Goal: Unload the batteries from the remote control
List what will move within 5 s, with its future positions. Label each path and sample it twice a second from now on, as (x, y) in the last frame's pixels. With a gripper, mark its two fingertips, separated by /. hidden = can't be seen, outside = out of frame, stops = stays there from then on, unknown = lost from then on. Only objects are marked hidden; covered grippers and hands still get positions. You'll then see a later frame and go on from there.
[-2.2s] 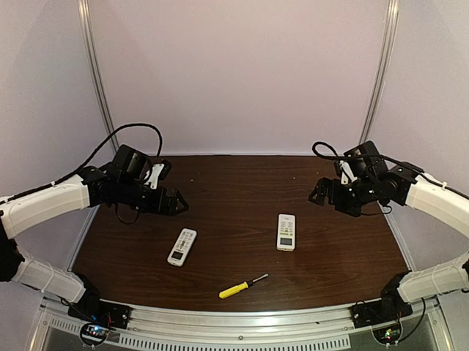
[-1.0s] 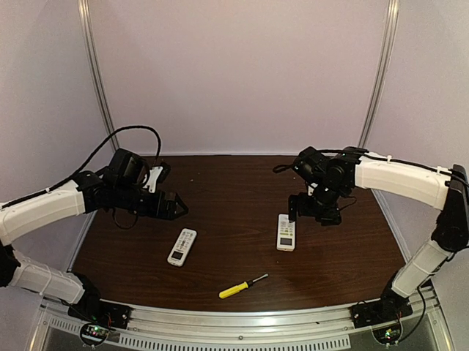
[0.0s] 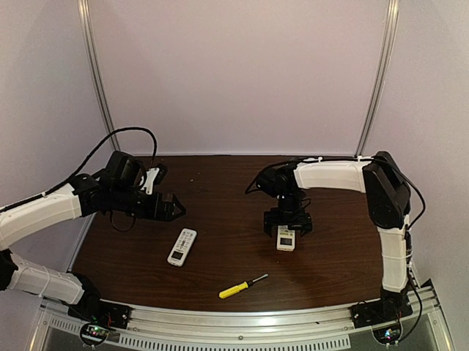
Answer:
white remote control with green and yellow buttons: (286, 233) (286, 233) (285, 225) (283, 211) (274, 177) (267, 153) (262, 138) (257, 123) (245, 123) (238, 126) (241, 127)
robot's left gripper: (163, 211)/(185, 212) (163, 214)/(186, 215) (166, 216)/(188, 218) (169, 213)/(191, 214) (180, 190)/(197, 188) (186, 167)/(197, 163) (209, 162)/(213, 156) (232, 149)/(230, 141) (235, 145)/(234, 136) (237, 142)/(235, 136) (237, 140)/(236, 135)
robot's right gripper: (273, 235)/(302, 234) (277, 231)/(300, 231) (281, 230)/(296, 231) (276, 204)/(293, 207) (267, 167)/(281, 175) (264, 144)/(273, 155) (258, 125)/(264, 136) (256, 113)/(260, 124) (244, 112)/(248, 124) (236, 117)/(242, 129) (237, 115)/(244, 126)

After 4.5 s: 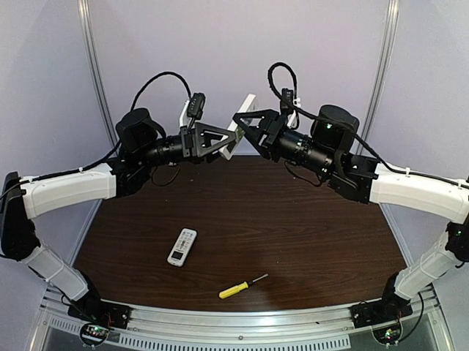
white remote control with green and yellow buttons: (237, 127) (241, 127) (243, 130) (240, 140) (236, 149) (239, 160) (249, 174) (253, 181) (256, 182) (264, 178) (271, 171)
small white battery cover: hidden hidden hidden hidden (255, 135) (259, 151) (271, 169) (276, 176) (280, 178) (287, 173) (294, 166)
robot's left gripper: (237, 142)/(235, 136) (237, 141)/(236, 136) (237, 141)/(239, 140) (230, 154)/(236, 160) (225, 153)/(231, 166) (224, 158)/(228, 175) (237, 172)/(238, 193) (243, 178)/(243, 201) (244, 177)/(245, 199) (248, 175)/(249, 198) (225, 148)/(234, 186)
robot's right gripper: (236, 116)/(242, 128) (238, 116)/(244, 127) (267, 105)/(279, 127) (288, 140)/(309, 160) (300, 155)/(322, 175) (283, 156)/(305, 182) (267, 162)/(289, 188) (262, 167)/(275, 183) (267, 172)/(270, 177) (272, 171)/(276, 176) (282, 162)/(285, 166)

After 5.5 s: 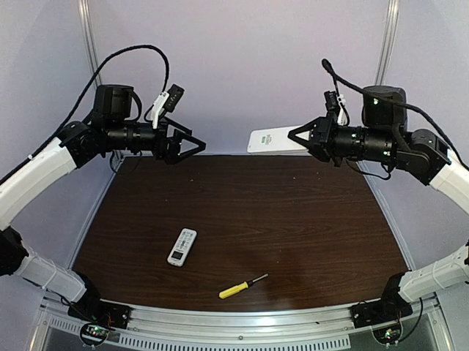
white remote control with green and yellow buttons: (279, 140) (260, 126) (242, 115) (232, 119) (230, 121) (229, 129) (225, 142) (229, 157) (235, 164) (239, 159) (240, 157)
small white battery cover: (302, 139) (287, 126) (272, 116) (261, 120) (257, 122) (255, 130) (248, 145) (251, 160) (256, 168) (260, 163) (262, 160)
robot's left gripper: (192, 134)/(205, 147) (201, 121)/(198, 118) (212, 120)/(207, 112) (223, 126)/(220, 117) (225, 122)/(224, 120) (225, 128)/(225, 125) (220, 137)/(221, 135) (221, 161)/(223, 159) (232, 164)/(234, 162) (234, 159)/(236, 157) (235, 157)/(237, 155)
robot's right gripper: (291, 134)/(294, 138) (281, 107)/(282, 111) (257, 111)/(258, 114) (247, 114)/(247, 117) (244, 117)/(244, 121) (244, 120)/(252, 137) (263, 131)/(280, 149) (270, 144)/(291, 162) (259, 156)/(277, 171) (256, 159)/(268, 170) (255, 157)/(265, 167)

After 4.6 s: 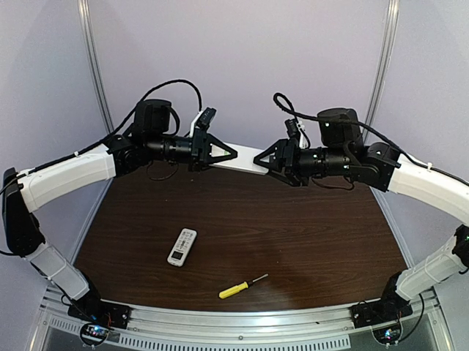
robot's right gripper: (256, 159)/(266, 169) (254, 156)/(264, 165) (257, 154)/(263, 160) (259, 153)/(264, 159) (262, 152)/(266, 157) (263, 157)/(270, 163) (265, 160)/(270, 164) (266, 161)/(270, 165) stops

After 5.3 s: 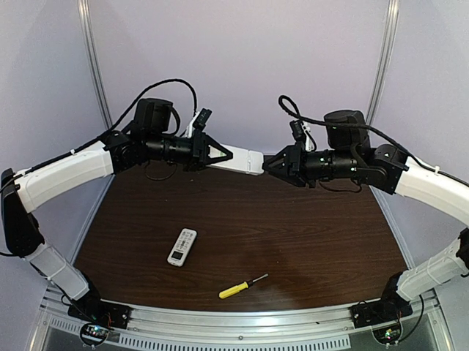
white remote control with green and yellow buttons: (234, 159) (234, 160) (235, 161) (234, 160) (234, 161) (234, 164) (232, 166) (228, 169) (227, 176) (227, 189) (227, 202)
small white battery cover: (256, 163) (256, 164) (257, 164) (256, 164) (256, 165) (256, 168) (260, 171) (268, 173) (275, 182) (284, 202) (292, 222)
robot's left gripper: (229, 159)/(232, 157) (230, 159)/(232, 157) (230, 160)/(232, 158) (230, 159)/(232, 158) (230, 160)/(232, 159) (231, 162)/(233, 160) (229, 167)/(232, 165) (223, 166)/(226, 165) (220, 173)/(222, 172) (218, 185)/(221, 184) (220, 204)/(222, 203)
robot's right gripper: (264, 165)/(270, 170) (256, 162)/(274, 175) (252, 160)/(271, 170) (249, 164)/(270, 174) (251, 167)/(265, 171) (253, 170)/(264, 173) (255, 174)/(266, 177) (264, 174)/(276, 177) (271, 180)/(282, 182) (285, 205)/(296, 207) (292, 229)/(303, 230)

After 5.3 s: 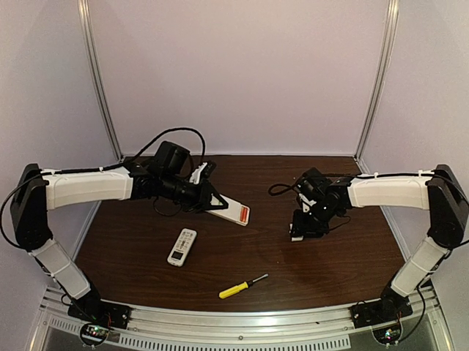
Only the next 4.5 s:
white remote control with green and yellow buttons: (227, 209) (232, 215) (237, 223) (237, 231) (233, 240) (232, 244) stops
robot's left gripper: (224, 207)/(227, 206) (229, 213)/(232, 212) (234, 222)/(237, 220) (235, 230)/(237, 229) (228, 241)/(234, 238) (218, 243)/(235, 236) (209, 236)/(230, 235) (223, 245)/(239, 253) (235, 266)/(247, 280) (245, 277)/(255, 291)
robot's right gripper: (292, 235)/(303, 235) (292, 236)/(310, 238) (295, 232)/(321, 235) (298, 228)/(324, 232) (302, 236)/(328, 239) (303, 235)/(329, 238) (306, 236)/(332, 241) stops

